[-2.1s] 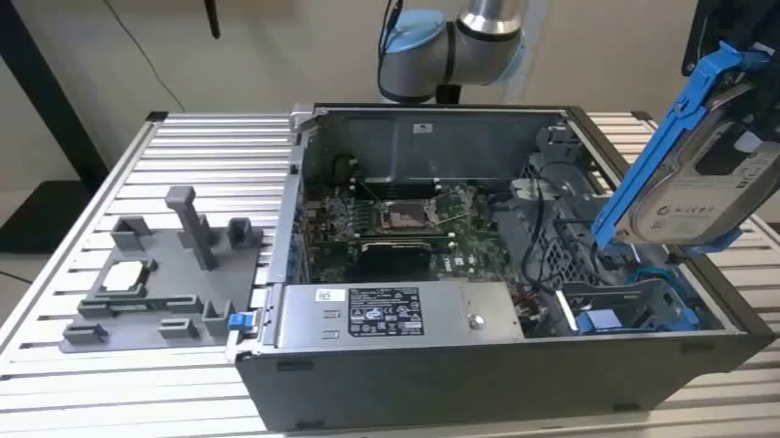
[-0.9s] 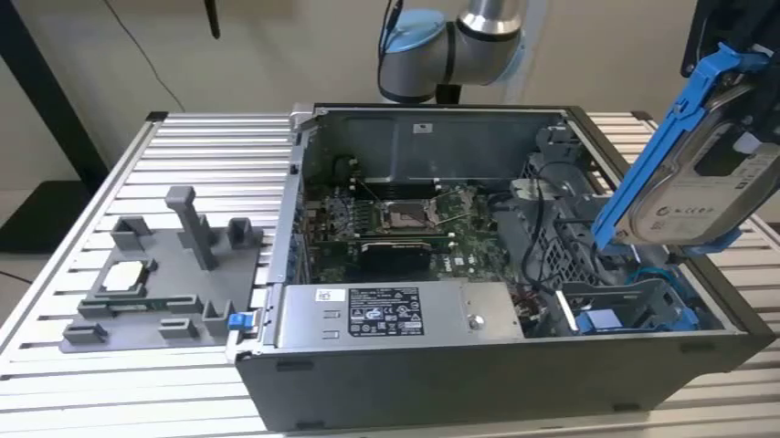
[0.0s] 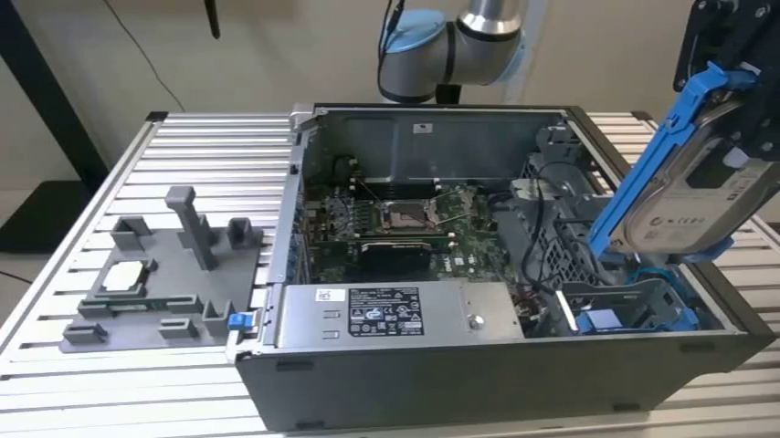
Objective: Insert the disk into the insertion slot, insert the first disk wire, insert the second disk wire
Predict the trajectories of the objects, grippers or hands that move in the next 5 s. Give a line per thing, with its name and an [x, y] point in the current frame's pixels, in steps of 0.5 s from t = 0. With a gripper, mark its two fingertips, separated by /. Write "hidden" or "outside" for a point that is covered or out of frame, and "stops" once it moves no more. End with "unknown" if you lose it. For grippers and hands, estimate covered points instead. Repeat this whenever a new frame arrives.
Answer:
hard disk in blue caddy: [704, 170] [700, 175] [698, 176] [696, 179] [692, 183] [683, 192] [676, 201] [669, 209] [663, 216] [656, 224] [652, 231]
gripper: [688, 175]/[688, 175] [684, 181]/[684, 181] [684, 181]/[684, 181] [683, 183]/[683, 183] [679, 187]/[679, 187] [673, 196]/[673, 196] [668, 206]/[668, 206] [663, 214]/[663, 214] [659, 220]/[659, 220] [655, 226]/[655, 226] [651, 232]/[651, 232]

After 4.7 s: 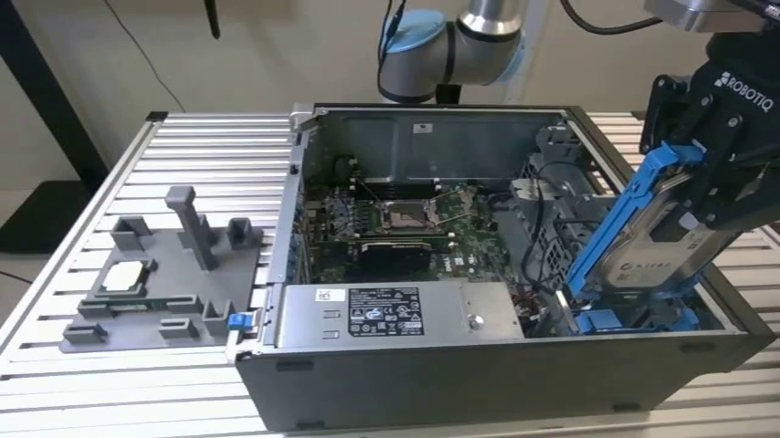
hard disk in blue caddy: [653, 227] [652, 233] [650, 238] [648, 243] [646, 248] [643, 252] [639, 259] [634, 267] [628, 276] [624, 283] [624, 285]
gripper: [653, 228]/[653, 228] [649, 234]/[649, 234] [651, 237]/[651, 237] [652, 242]/[652, 242] [650, 246]/[650, 246] [647, 250]/[647, 250] [643, 254]/[643, 254] [639, 260]/[639, 260] stops

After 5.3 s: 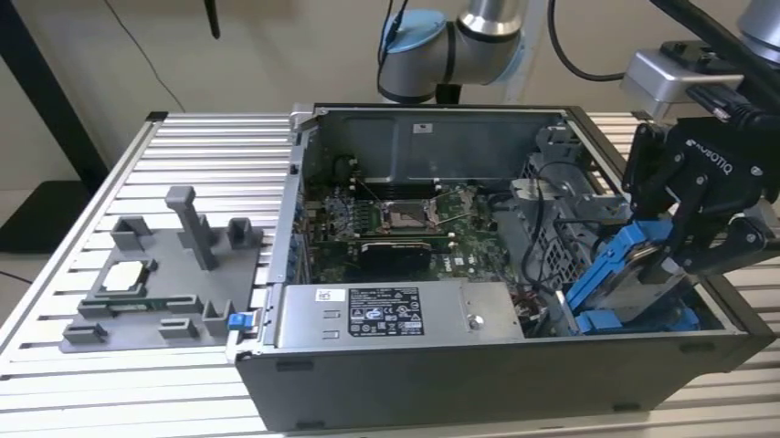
gripper: [636, 263]/[636, 263] [636, 263]/[636, 263] [635, 262]/[635, 262] [635, 261]/[635, 261] [635, 261]/[635, 261] [635, 261]/[635, 261] [618, 217]/[672, 292] [635, 261]/[635, 261] [634, 261]/[634, 261] [632, 257]/[632, 257] [627, 245]/[640, 264]

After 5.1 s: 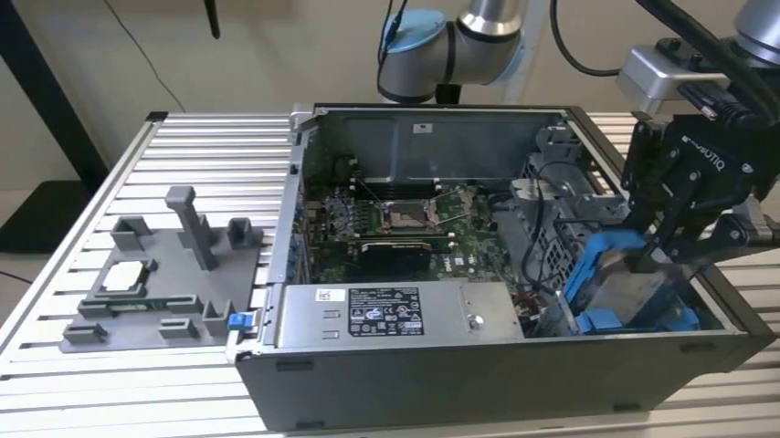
hard disk in blue caddy: [613, 294] [600, 333] stops
gripper: [616, 212]/[666, 288] [618, 208]/[669, 284] [619, 198]/[670, 273] [608, 184]/[654, 252] [603, 184]/[646, 250] [600, 188]/[637, 253] [599, 188]/[634, 253] [599, 187]/[634, 252] [599, 184]/[631, 249] [607, 222]/[607, 222] [607, 223]/[607, 223]

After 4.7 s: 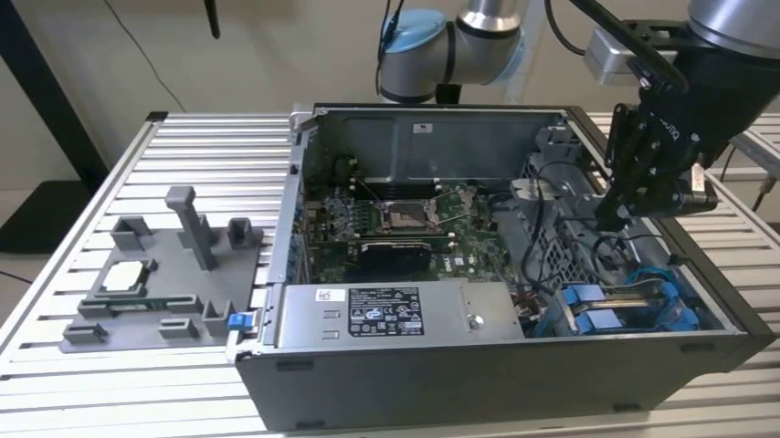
black disk wire: [579, 230] [579, 230] [580, 232] [581, 236] [584, 241] [586, 246] [588, 252] [591, 257] stops
gripper: [607, 223]/[607, 223] [606, 223]/[606, 223] [606, 228]/[606, 228] [608, 238]/[608, 238] [612, 251]/[612, 251] [619, 269]/[619, 269] [624, 280]/[624, 280] [628, 281]/[628, 281] [634, 283]/[634, 283] stops

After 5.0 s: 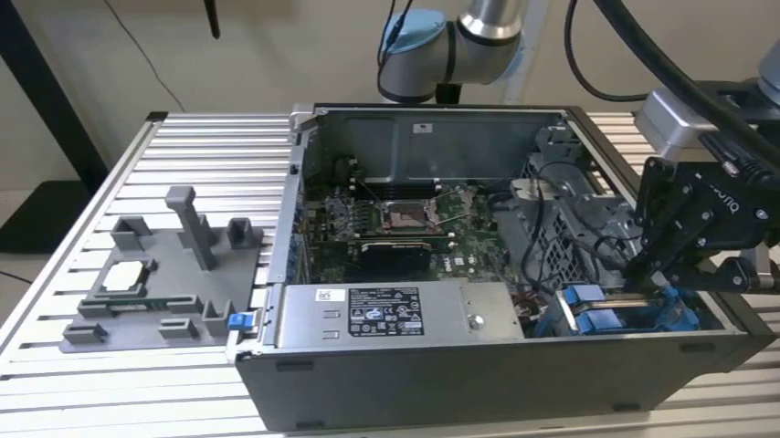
black disk wire: [595, 257] [603, 252] [609, 249] stops
gripper: [639, 284]/[639, 284] [645, 285]/[645, 285] [654, 285]/[654, 285] [657, 281]/[657, 281] [649, 273]/[649, 273] [649, 273]/[649, 273] [646, 278]/[646, 278] stops

